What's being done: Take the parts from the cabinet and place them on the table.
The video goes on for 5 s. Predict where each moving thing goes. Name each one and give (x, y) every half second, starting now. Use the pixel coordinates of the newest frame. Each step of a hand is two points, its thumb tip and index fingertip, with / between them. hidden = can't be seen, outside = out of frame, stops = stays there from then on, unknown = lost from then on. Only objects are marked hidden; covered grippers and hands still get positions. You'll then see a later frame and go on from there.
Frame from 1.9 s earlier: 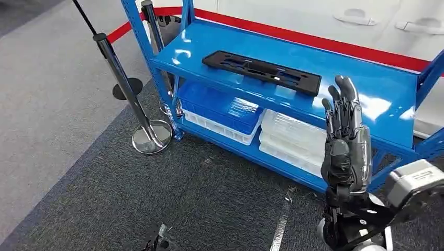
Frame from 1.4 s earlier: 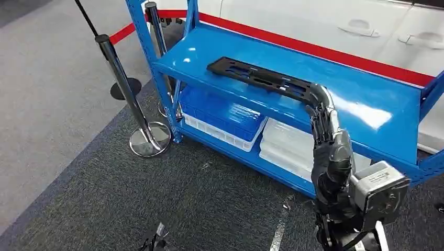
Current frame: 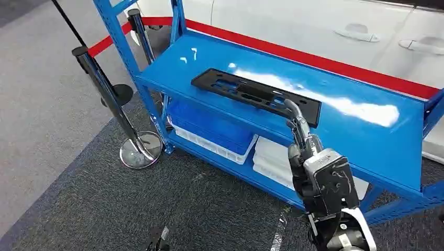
black plastic license plate holder: (257, 96) (264, 105) (268, 112) (268, 118) (266, 124) (263, 130) (261, 133) (264, 137) (266, 143) (262, 149) (266, 153)
right robot hand: (292, 148)/(287, 101) (247, 162)/(260, 105) (216, 167)/(241, 104) (205, 159)/(233, 98) (207, 150)/(230, 94) (213, 142)/(230, 92) (221, 142)/(235, 96) (231, 142)/(245, 97) (239, 142)/(253, 100) (239, 147)/(250, 109) (234, 151)/(248, 111)

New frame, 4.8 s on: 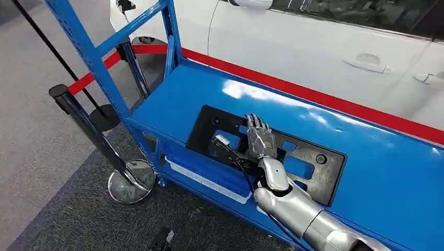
right robot hand: (237, 152)/(248, 114) (228, 149)/(248, 107) (219, 145)/(248, 99) (210, 142)/(248, 91) (213, 150)/(242, 100) (216, 158)/(237, 110) (220, 163)/(233, 117) (222, 164)/(234, 119) (228, 167)/(235, 123) (240, 168)/(242, 126) (253, 164)/(253, 129)

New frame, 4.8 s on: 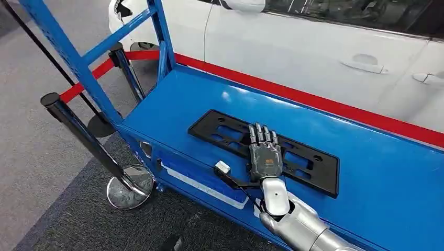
black plastic license plate holder: (266, 152) (270, 150) (273, 147) (275, 142) (274, 116) (303, 95) (353, 119) (351, 123) (338, 119) (328, 118) (321, 118)
right robot hand: (250, 165)/(250, 125) (259, 162)/(256, 134) (264, 159)/(261, 138) (267, 156)/(265, 135) (268, 144)/(274, 126) (281, 144)/(300, 137) (309, 168)/(330, 172) (321, 171)/(341, 178) (312, 166)/(334, 176) (303, 163)/(324, 174) (297, 161)/(318, 172)

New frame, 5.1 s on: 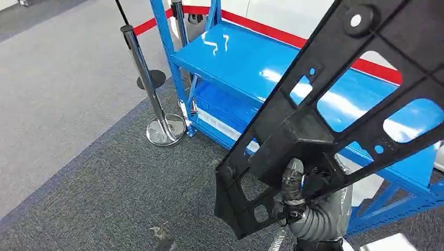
black plastic license plate holder: (319, 118) (309, 128) (305, 132) (305, 133) (302, 131) (299, 130) (295, 129) (294, 130) (291, 128) stops
right robot hand: (296, 160)/(317, 171) (298, 165)/(318, 176) (292, 162)/(311, 173) (292, 162)/(310, 172) (288, 161)/(306, 171) (284, 160)/(302, 170) (279, 158)/(297, 169) (279, 158)/(298, 169) (279, 155)/(298, 166) stops

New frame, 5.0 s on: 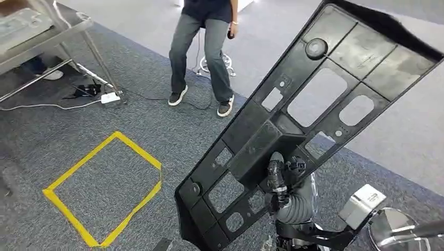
black plastic license plate holder: (290, 128) (290, 129) (289, 129) (288, 129) (286, 128) (286, 128) (285, 130) (285, 131) (283, 130) (281, 132) (282, 133)

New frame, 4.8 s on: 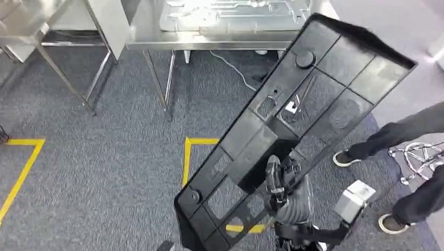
black plastic license plate holder: (282, 133) (282, 134) (280, 133) (278, 132) (276, 132) (275, 132) (272, 133) (267, 135) (261, 136) (259, 135) (257, 134)
right robot hand: (273, 156)/(293, 167) (273, 156)/(293, 167) (273, 155)/(292, 166) (271, 152)/(289, 162) (270, 151)/(288, 161) (269, 150)/(287, 159) (267, 149)/(285, 158) (262, 150)/(281, 158) (258, 151)/(276, 159) (255, 150)/(274, 157) (254, 149)/(272, 156)

